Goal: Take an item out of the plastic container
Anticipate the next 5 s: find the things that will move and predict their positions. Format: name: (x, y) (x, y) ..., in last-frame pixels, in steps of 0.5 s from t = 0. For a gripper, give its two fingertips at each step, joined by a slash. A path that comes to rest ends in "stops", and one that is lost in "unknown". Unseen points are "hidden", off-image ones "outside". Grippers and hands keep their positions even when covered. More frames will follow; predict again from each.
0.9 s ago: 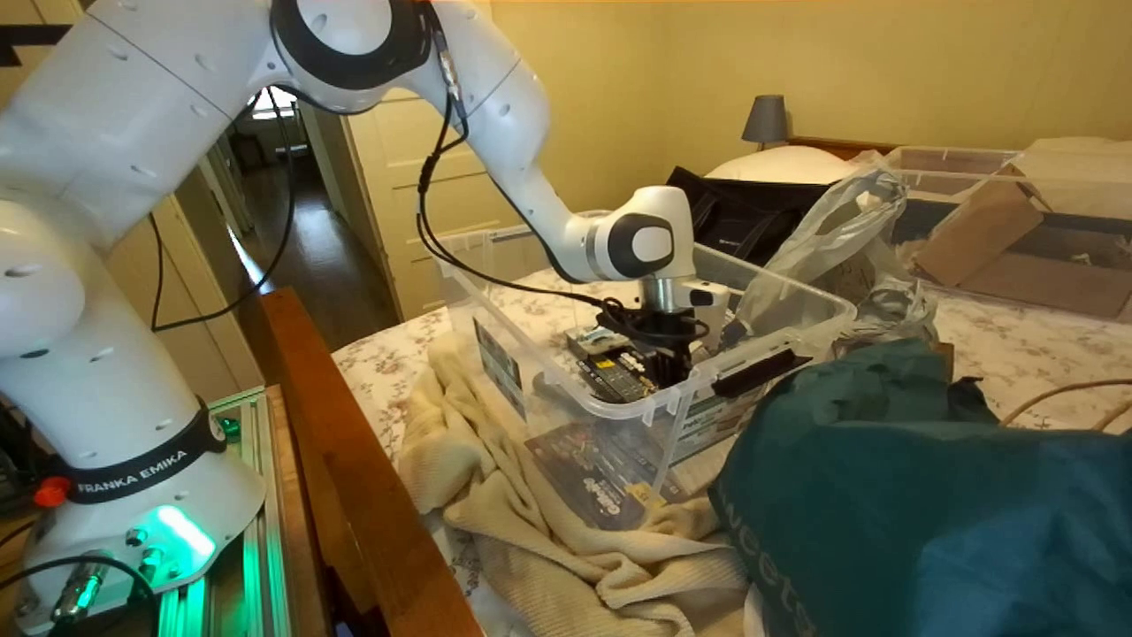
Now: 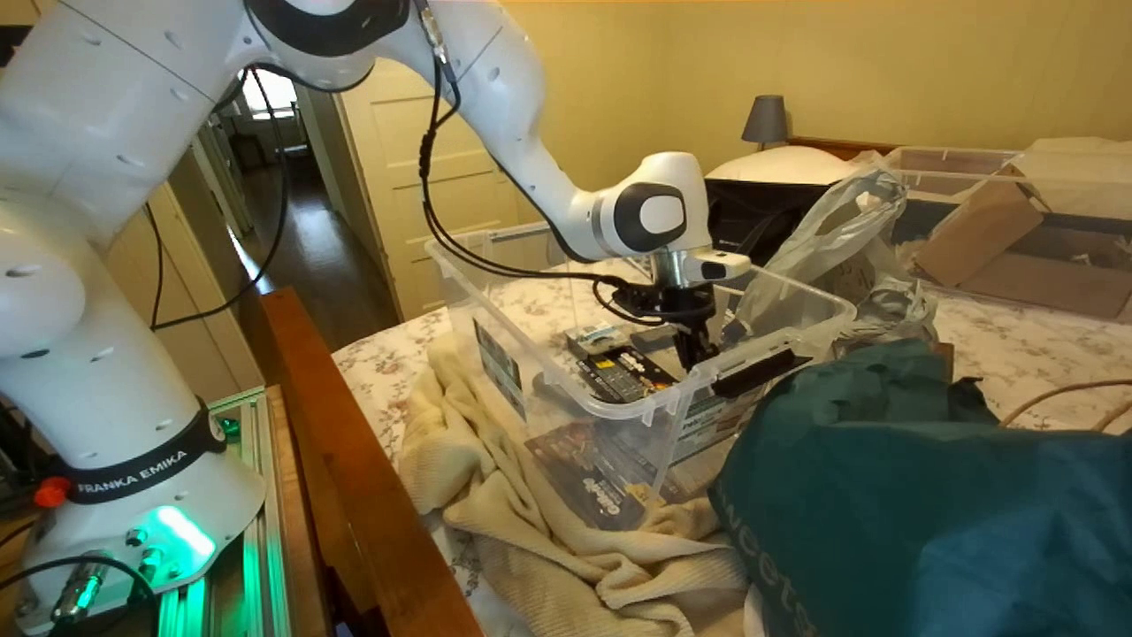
yellow packet with white label: (695, 409) (701, 396) (702, 387) (711, 355) (717, 314) (731, 272) (742, 245) (750, 214) stops
gripper: (701, 399)/(701, 399) (707, 378)/(706, 378) (706, 356)/(706, 356) (713, 323)/(713, 323) (710, 281)/(710, 281) (715, 234)/(715, 234) (723, 209)/(723, 209) (734, 173)/(733, 173) (725, 182)/(724, 182) stops

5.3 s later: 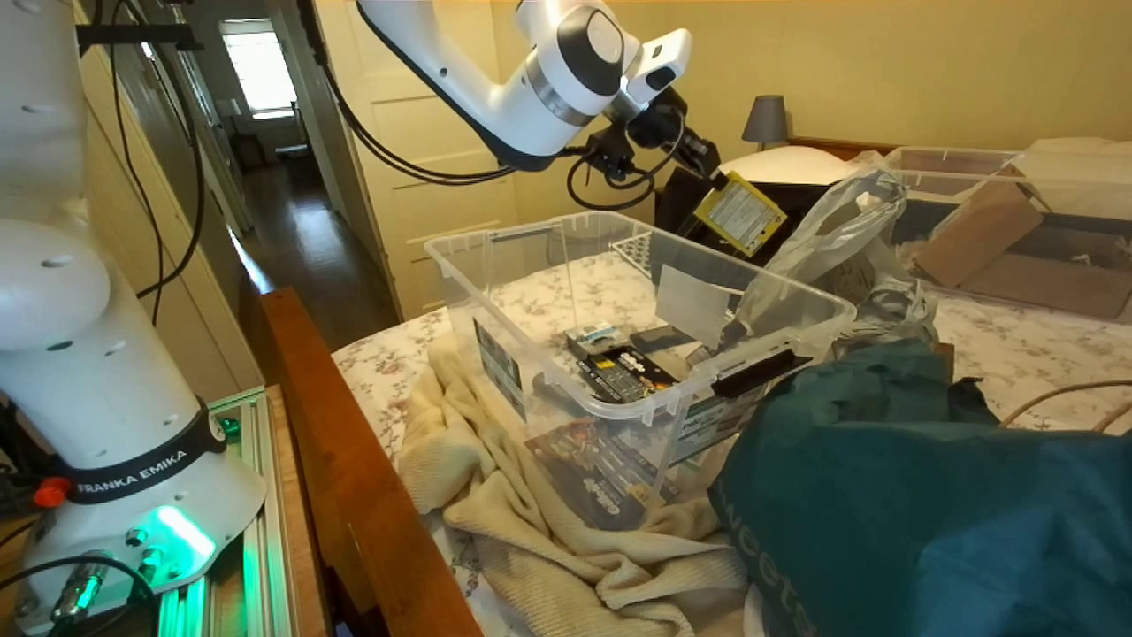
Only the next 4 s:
yellow packet with white label: (739, 214) (724, 214) (720, 214) (720, 217) (679, 356) stops
gripper: (721, 184)/(721, 184) (708, 187)/(707, 187) (705, 188)/(705, 188) (708, 191)/(708, 190) (723, 192)/(706, 187) (729, 189)/(694, 177) (725, 181)/(688, 166) (708, 174)/(673, 160) (688, 184)/(654, 170)

